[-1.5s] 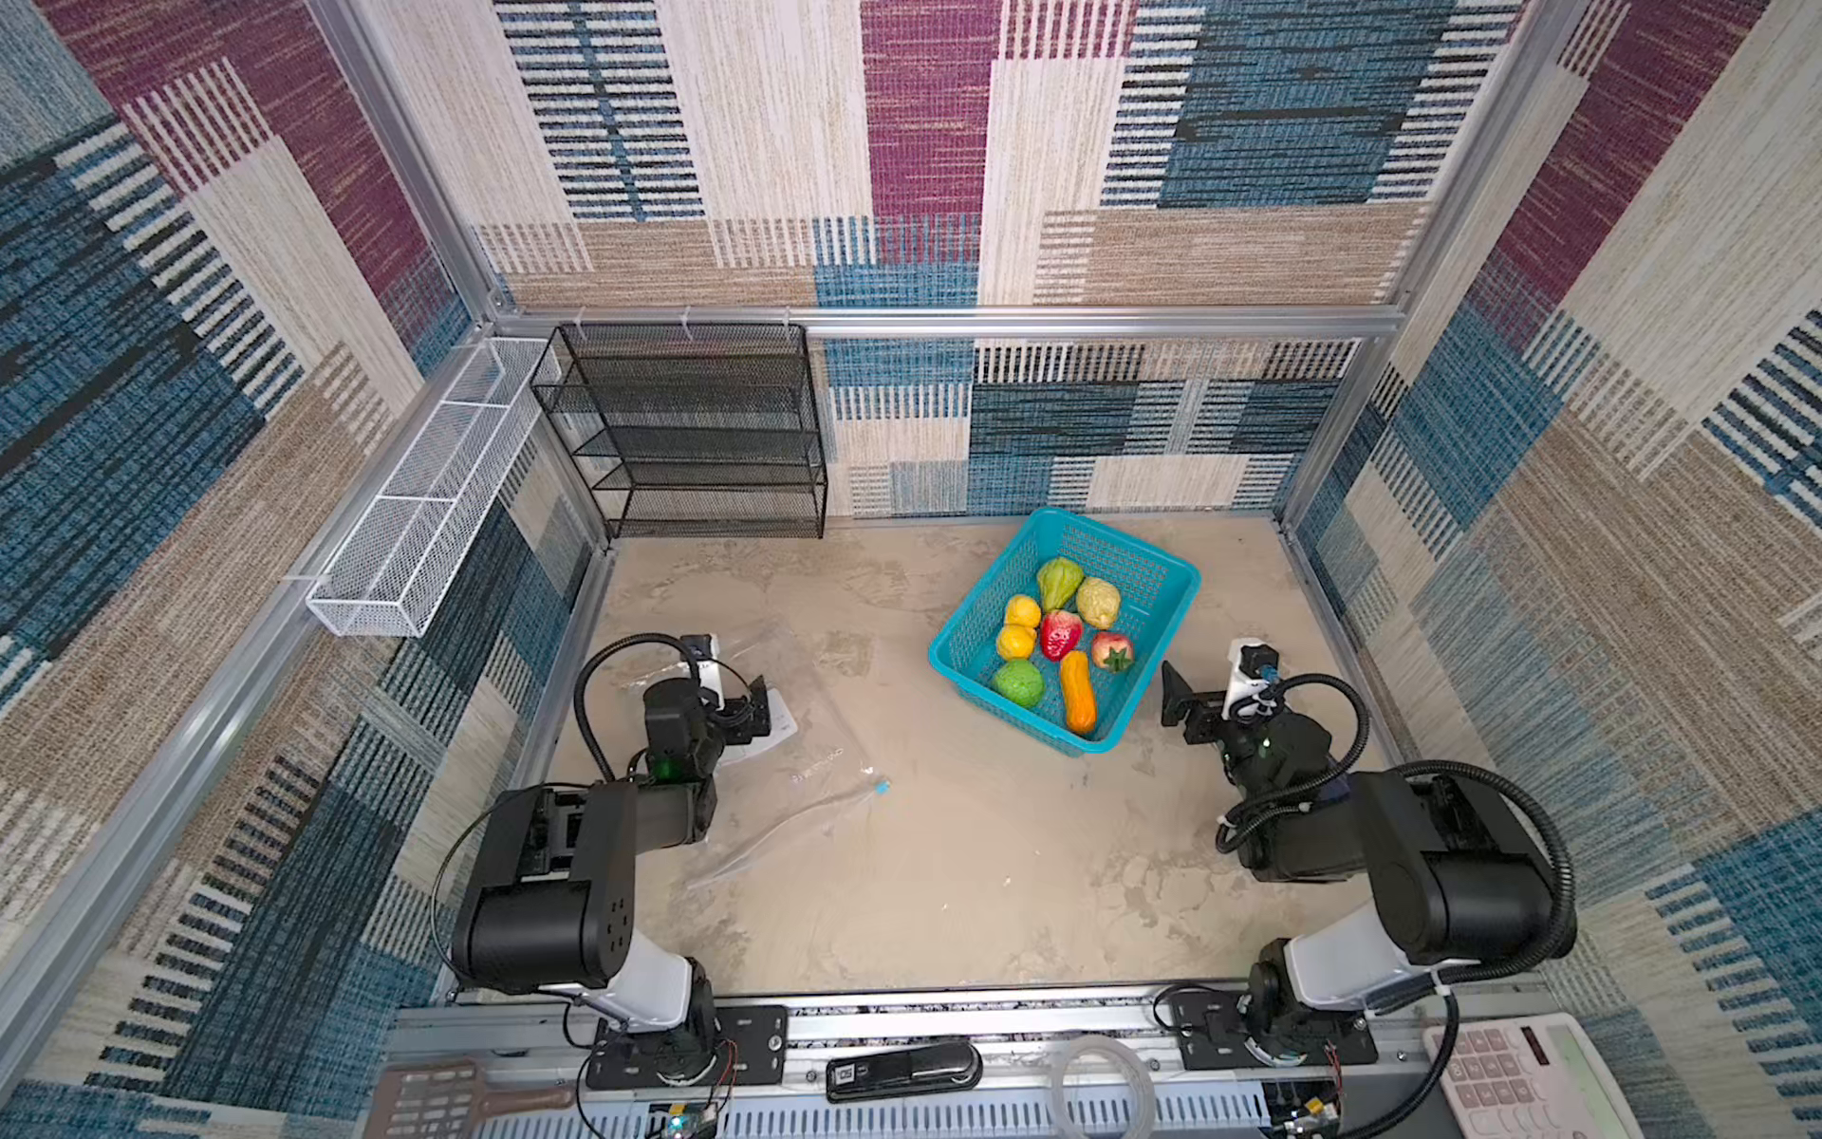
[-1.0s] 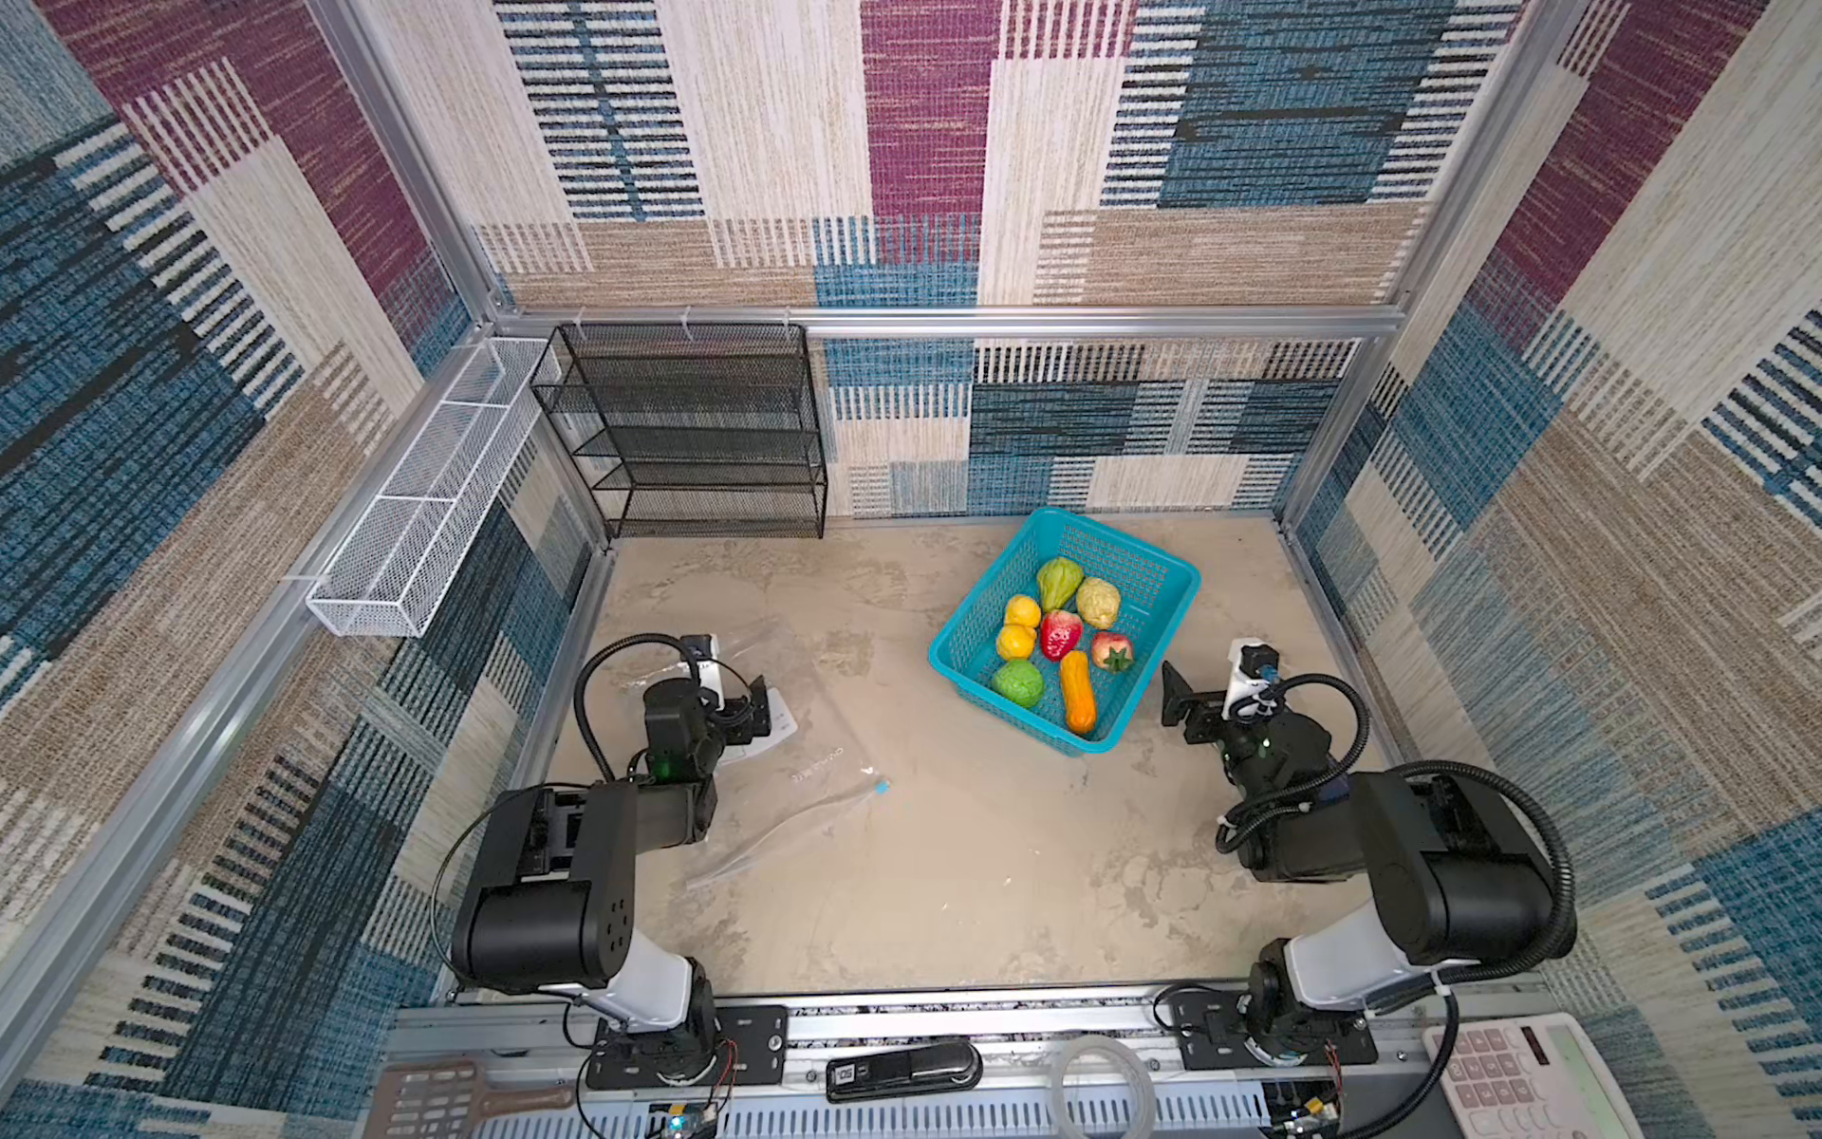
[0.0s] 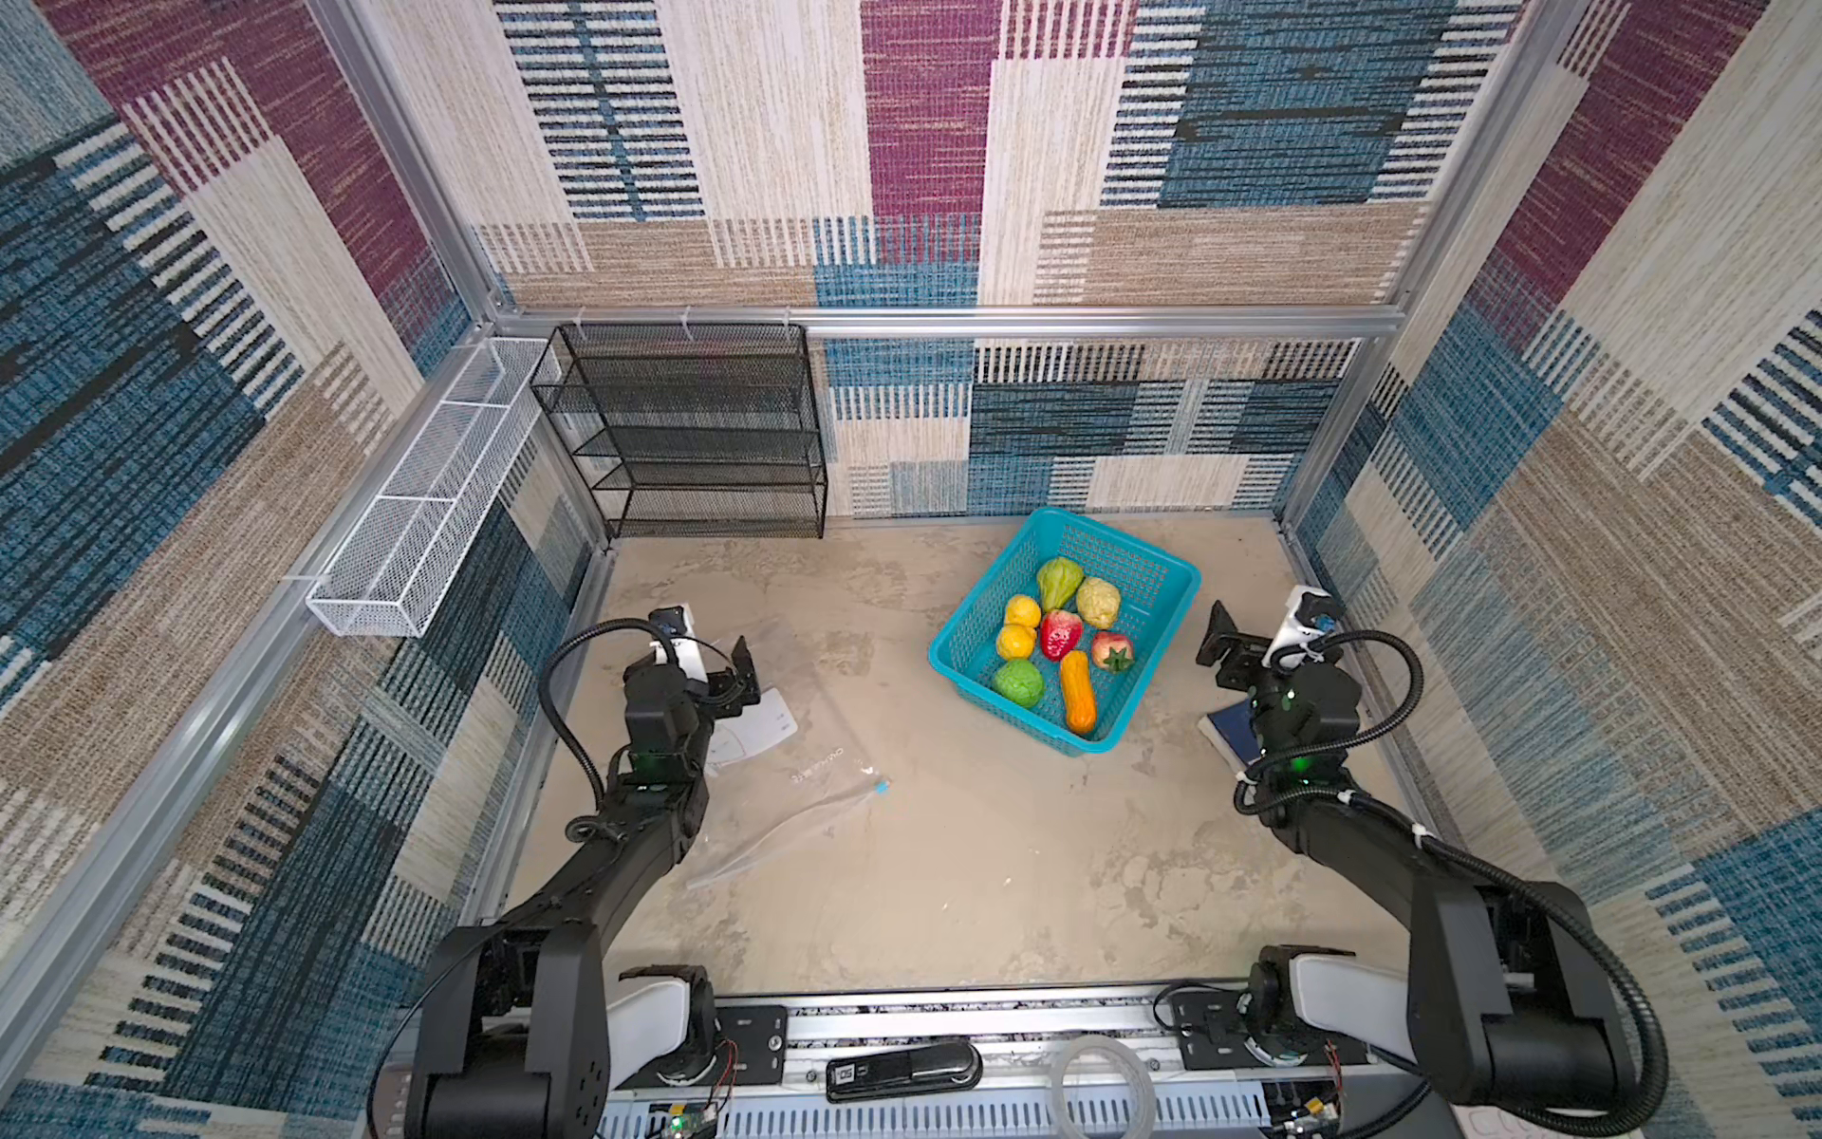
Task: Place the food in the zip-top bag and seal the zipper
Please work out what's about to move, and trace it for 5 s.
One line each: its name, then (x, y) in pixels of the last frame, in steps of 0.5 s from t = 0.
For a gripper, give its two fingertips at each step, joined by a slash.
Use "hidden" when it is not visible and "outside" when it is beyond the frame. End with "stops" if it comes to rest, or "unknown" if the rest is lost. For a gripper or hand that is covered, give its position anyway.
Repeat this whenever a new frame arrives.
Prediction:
clear zip-top bag: (746, 752) (746, 752) (746, 752) (746, 752) (746, 752) (747, 749) (748, 746) (749, 743) (804, 679) (824, 667) (828, 674)
robot's left gripper: (668, 650)/(743, 642) (722, 706)/(785, 688) (737, 763)/(793, 732) (718, 791)/(774, 752) (720, 799)/(774, 759) (724, 794)/(777, 755) (726, 791)/(778, 753) (733, 786)/(785, 749) (788, 754)/(840, 746) (830, 738)/(881, 751) (844, 730)/(879, 741)
robot's right gripper: (1217, 605)/(1293, 620) (1128, 581)/(1188, 584) (894, 689)/(930, 671) (837, 743)/(868, 726) (829, 764)/(859, 747) (836, 750)/(875, 729) (829, 766)/(853, 753) (835, 749)/(836, 748) (897, 667)/(898, 666) stops

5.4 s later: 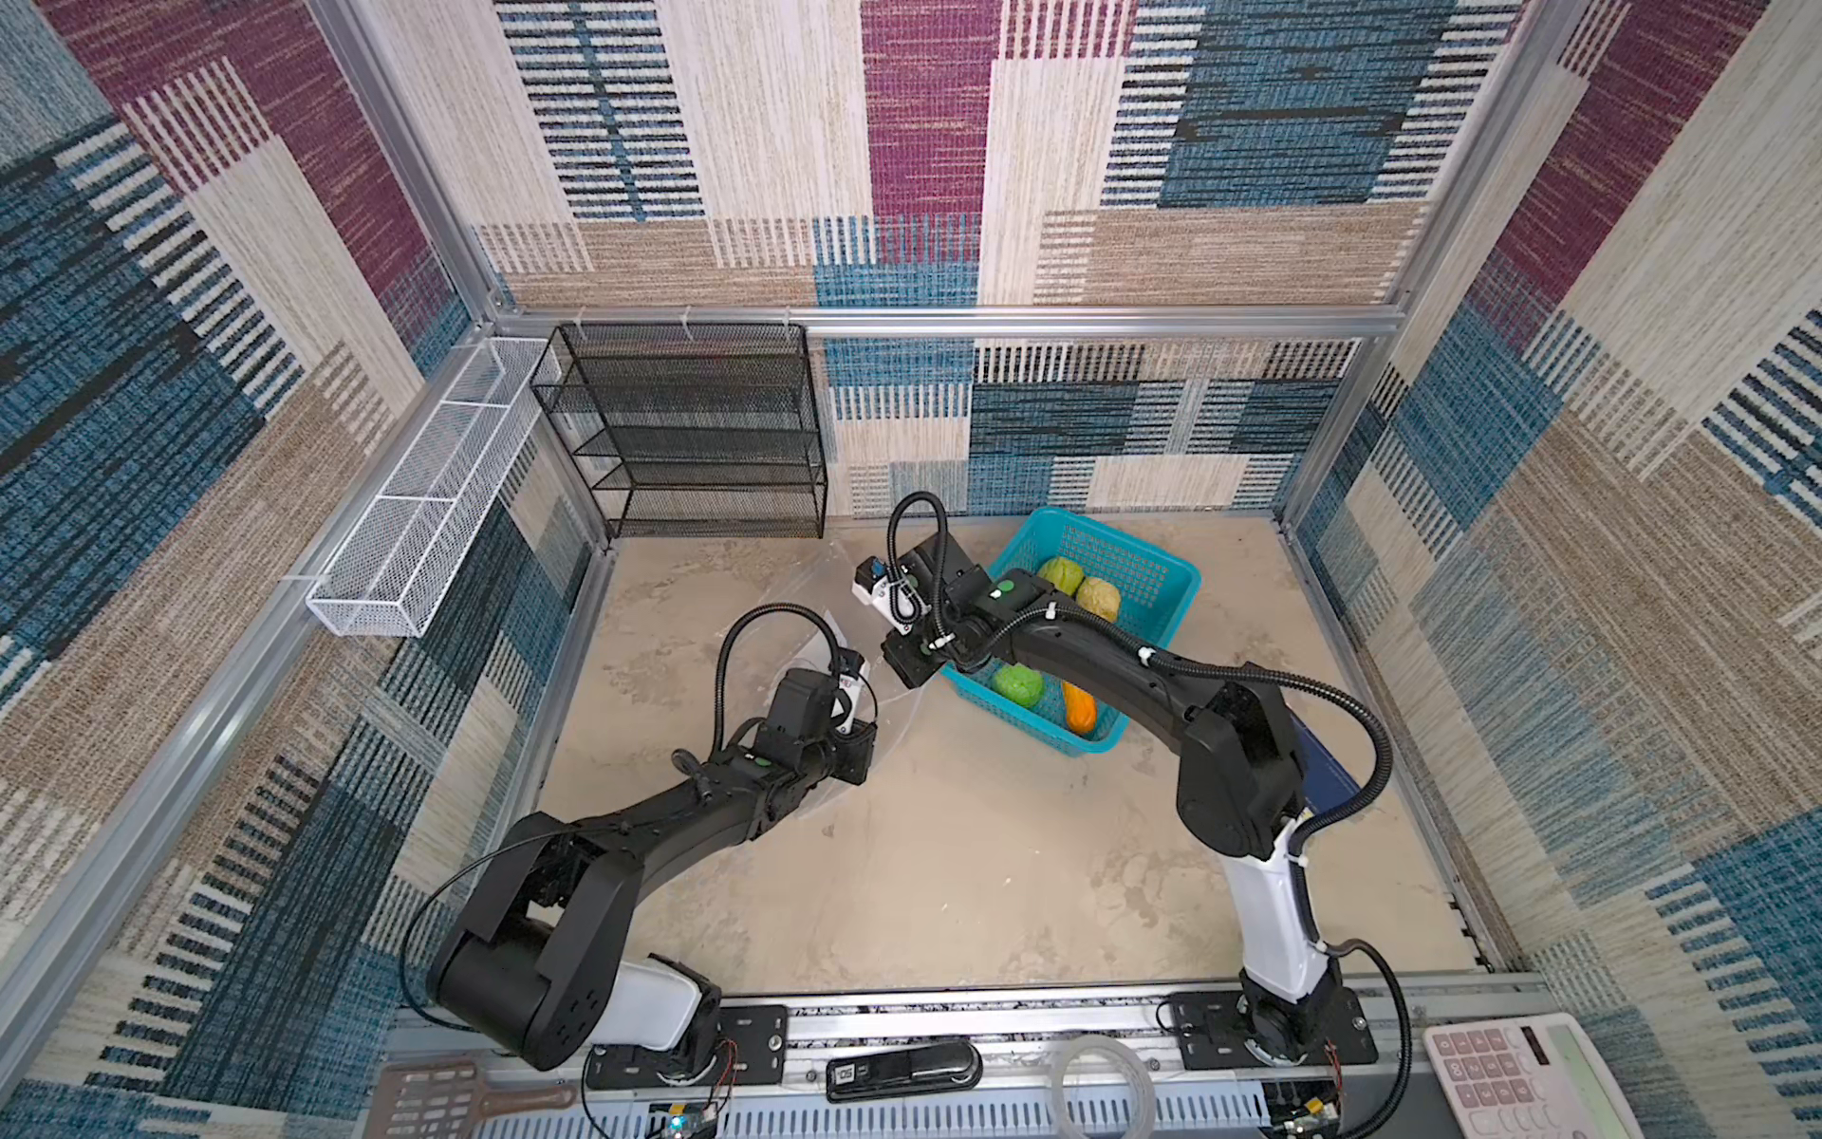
robot's left gripper: (864, 730)/(867, 731) (859, 719)/(861, 719) (857, 691)/(858, 691) (859, 686)/(860, 686) (842, 675)/(844, 674) (848, 698)/(850, 698) (839, 693)/(841, 692) (857, 688)/(858, 688) stops
robot's right gripper: (887, 659)/(890, 656) (875, 622)/(909, 600) (892, 672)/(924, 653) (880, 665)/(883, 663) (870, 654)/(871, 653) (894, 657)/(896, 656) (882, 659)/(899, 649) (935, 641)/(974, 623) (996, 666)/(1047, 653) (993, 687)/(1044, 675) (1004, 686)/(1041, 678)

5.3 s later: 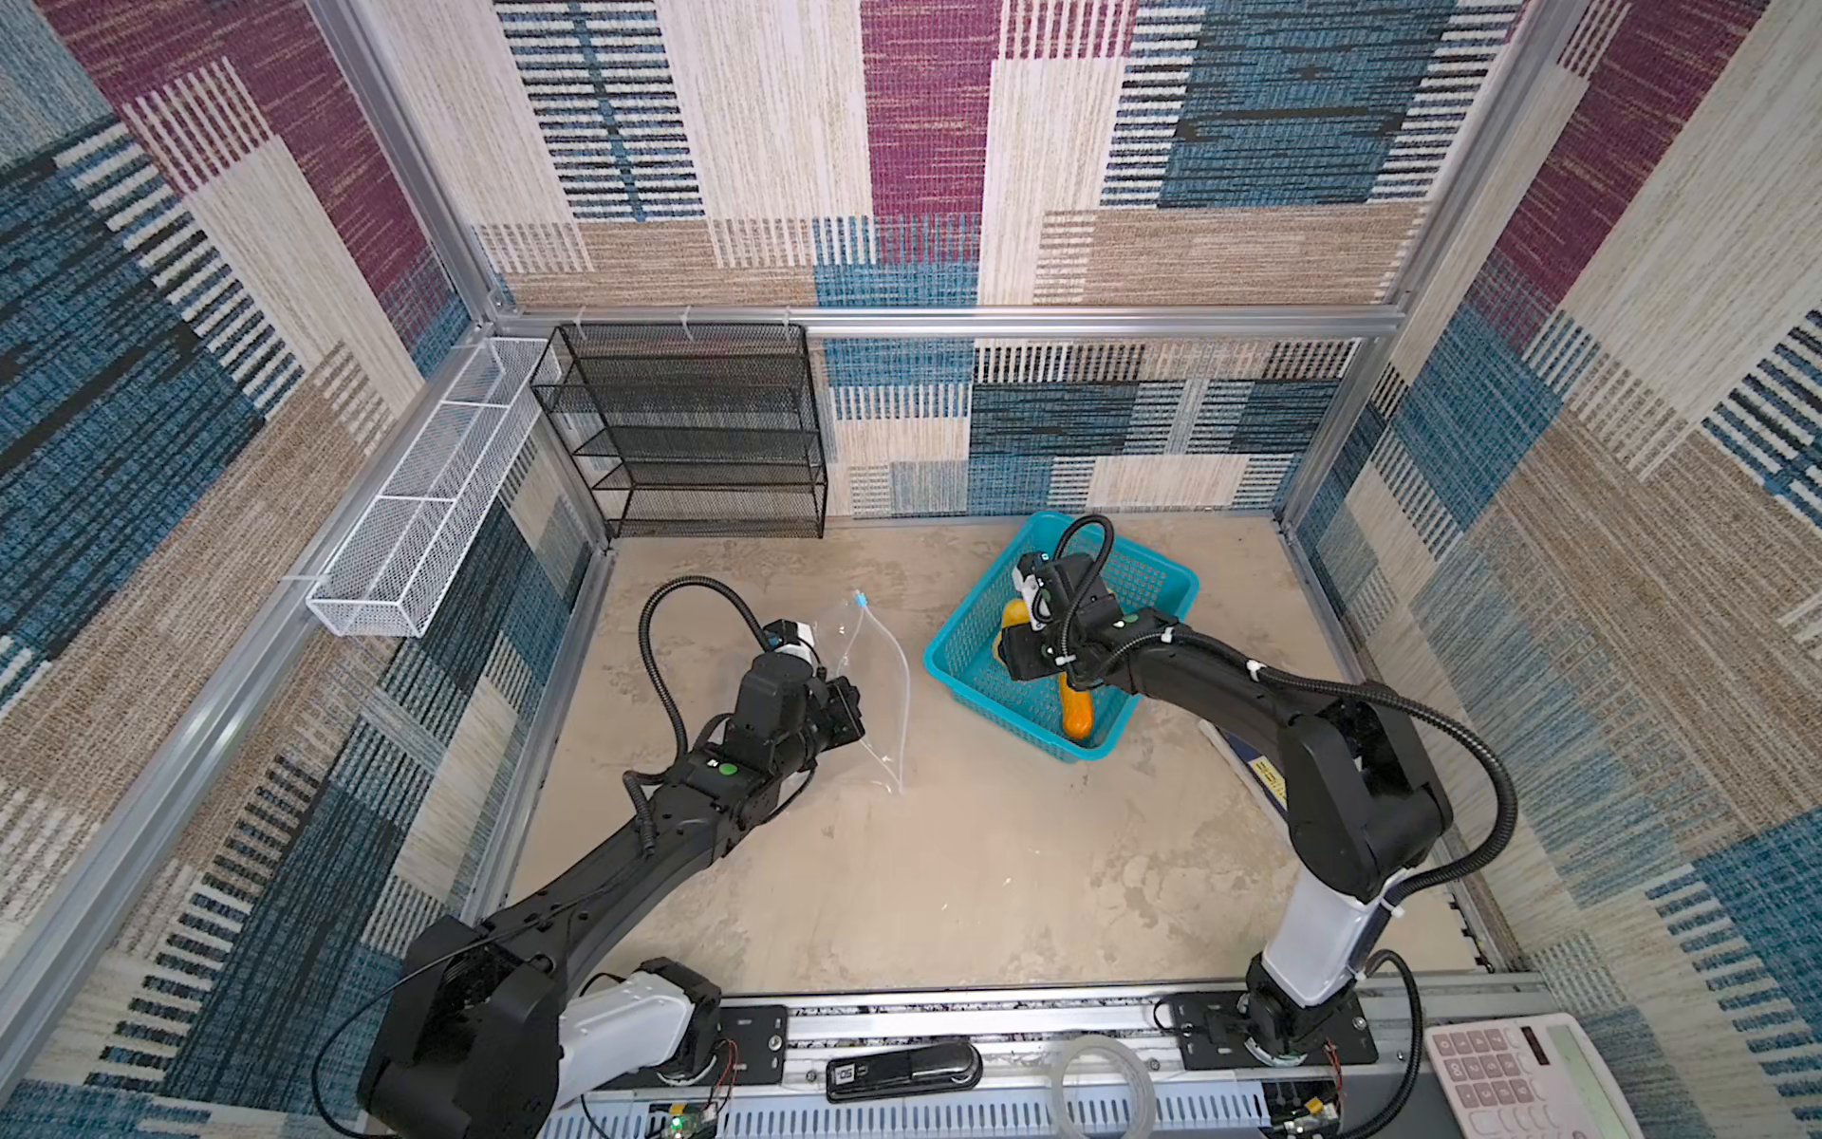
round green fruit: hidden (962, 626) (916, 643) (884, 659) (891, 672) (827, 725) (779, 763) stops
robot's right gripper: (1002, 652)/(1039, 643) (939, 635)/(970, 618) (865, 665)/(887, 643) (865, 666)/(892, 647) (870, 676)/(899, 659) (862, 679)/(903, 654) (872, 652)/(917, 625) (964, 606)/(1016, 590) (986, 633)/(1036, 619) (990, 645)/(1036, 631) (992, 657)/(1029, 647)

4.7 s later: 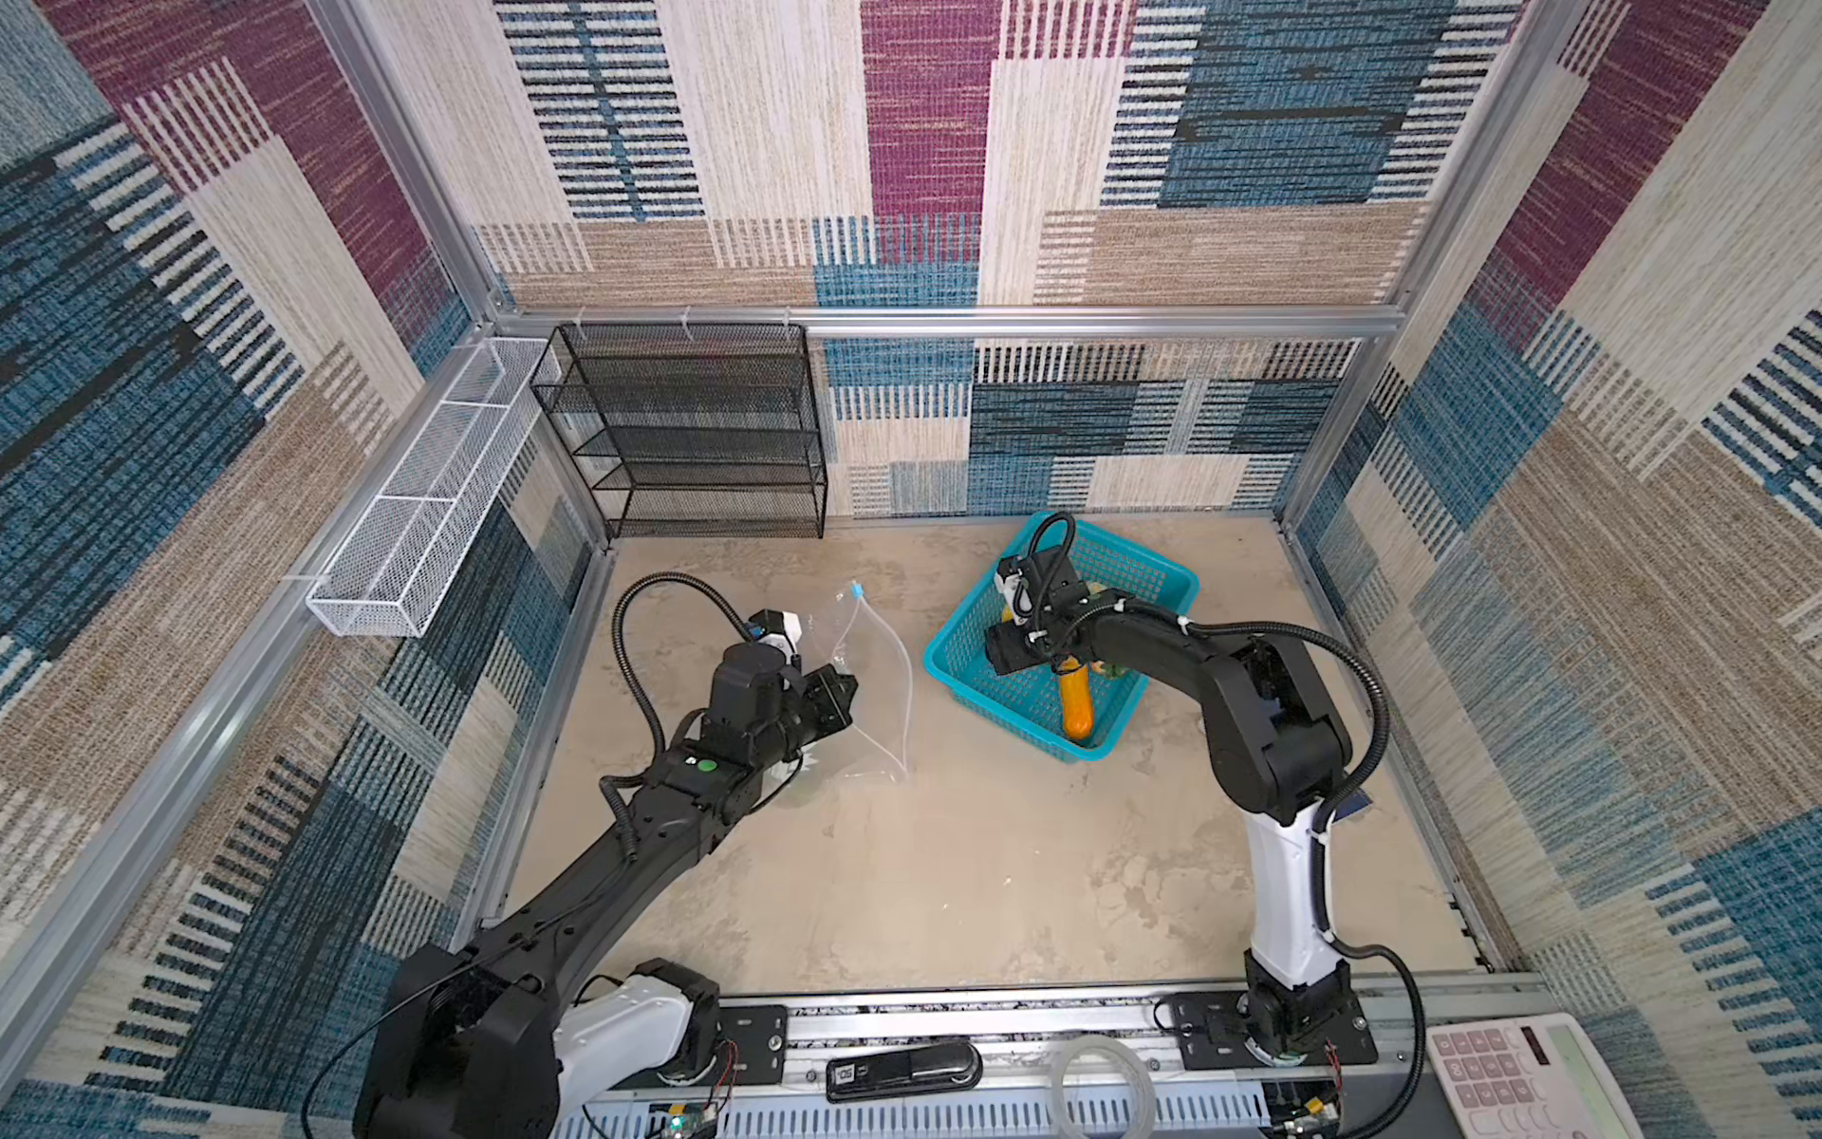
yellow-orange citrus fruit: hidden hidden (1022, 626) (997, 626) (906, 660) (877, 659) (877, 670) (843, 722) (817, 760) stops
robot's right gripper: (988, 654)/(1032, 640) (996, 656)/(1027, 647) (1008, 636)/(1040, 626) (981, 637)/(1009, 623) (887, 681)/(902, 659) (860, 679)/(878, 659) (861, 684)/(888, 661) (859, 676)/(892, 646) (913, 613)/(956, 589) (1000, 596)/(1046, 587) (1003, 607)/(1048, 608)

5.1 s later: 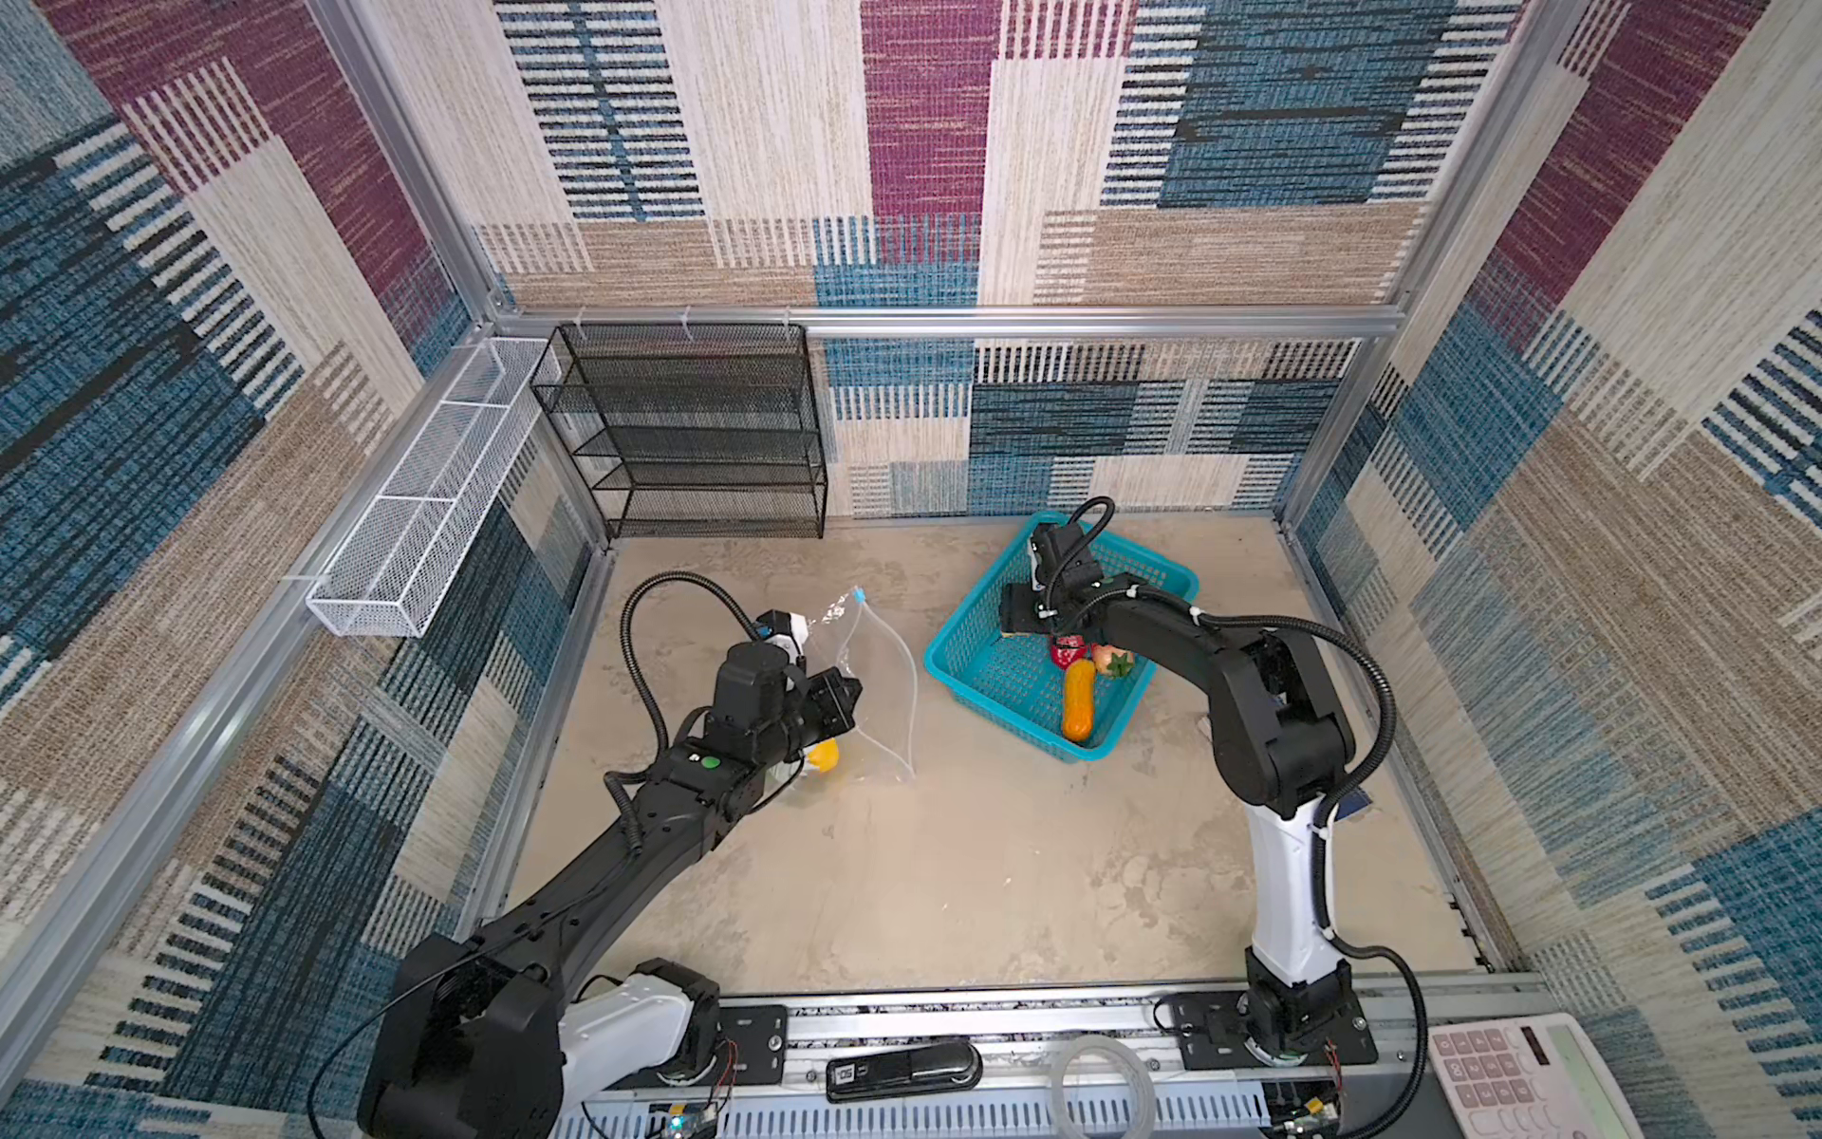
yellow-orange citrus fruit: hidden hidden hidden hidden (1027, 604) (1013, 606) (919, 637) (883, 667) (874, 671) (865, 698) (834, 749)
robot's right gripper: (1002, 609)/(1047, 611) (1002, 617)/(1046, 620) (998, 608)/(1040, 610) (1008, 608)/(1038, 608) (1010, 615)/(1039, 611) (1002, 615)/(1028, 607) (905, 657)/(921, 636) (869, 681)/(885, 660) (861, 689)/(881, 666) (858, 698)/(891, 659) (869, 663)/(906, 624)

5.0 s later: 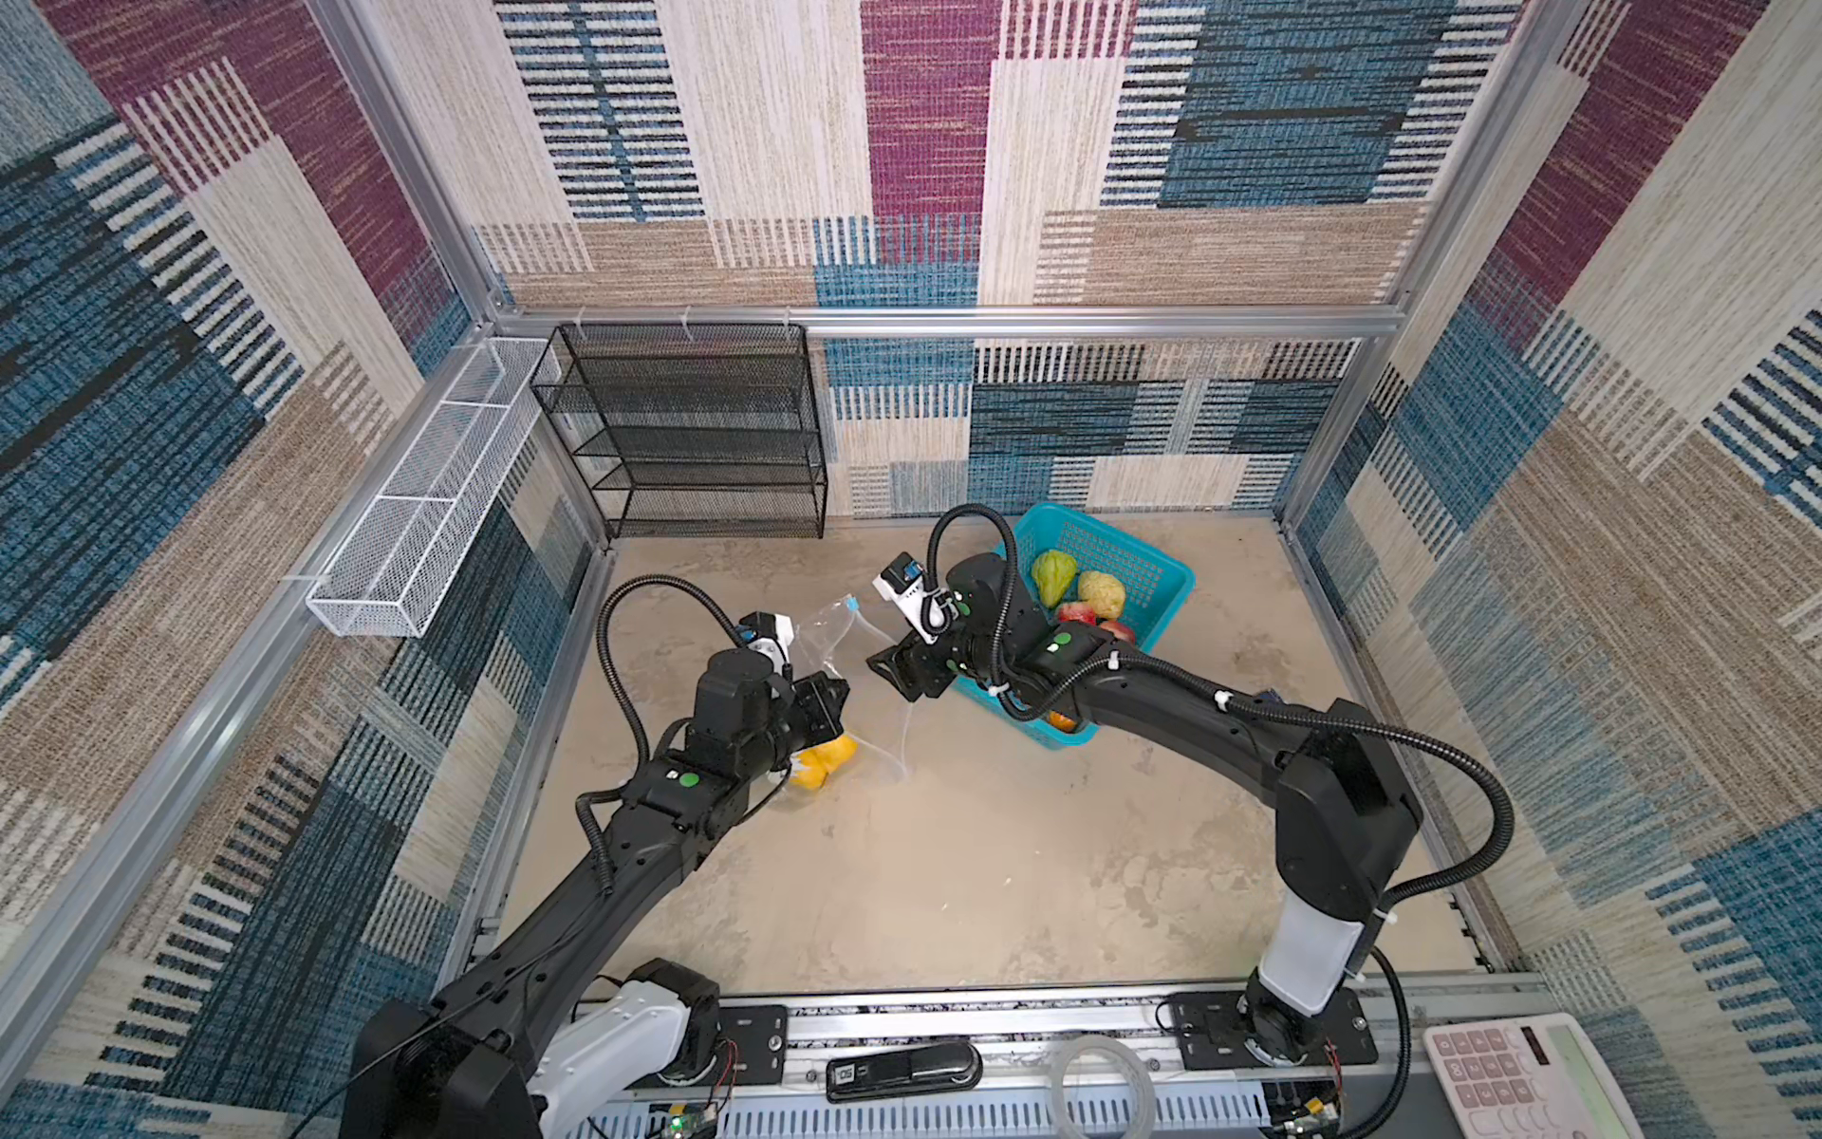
yellow-orange citrus fruit: (806, 769) (801, 767) (800, 733) (781, 785) stops
yellow-orange citrus fruit: (834, 749) (828, 747) (817, 711) (802, 743) (798, 765) stops
robot's left gripper: (845, 686)/(846, 685) (829, 684)/(831, 684) (793, 651)/(795, 650) (787, 639)/(788, 639) (822, 673)/(823, 673) (835, 667)/(836, 666) (860, 668)/(861, 668) stops
robot's right gripper: (869, 663)/(906, 624) (885, 657)/(887, 656) (869, 576)/(870, 575) (854, 597)/(856, 596) (871, 615)/(872, 614) (894, 609)/(918, 592) (1010, 570)/(1056, 557) (1035, 558)/(1081, 549) (1028, 563)/(1076, 556) (1024, 577)/(1071, 571) (1032, 561)/(1067, 558)

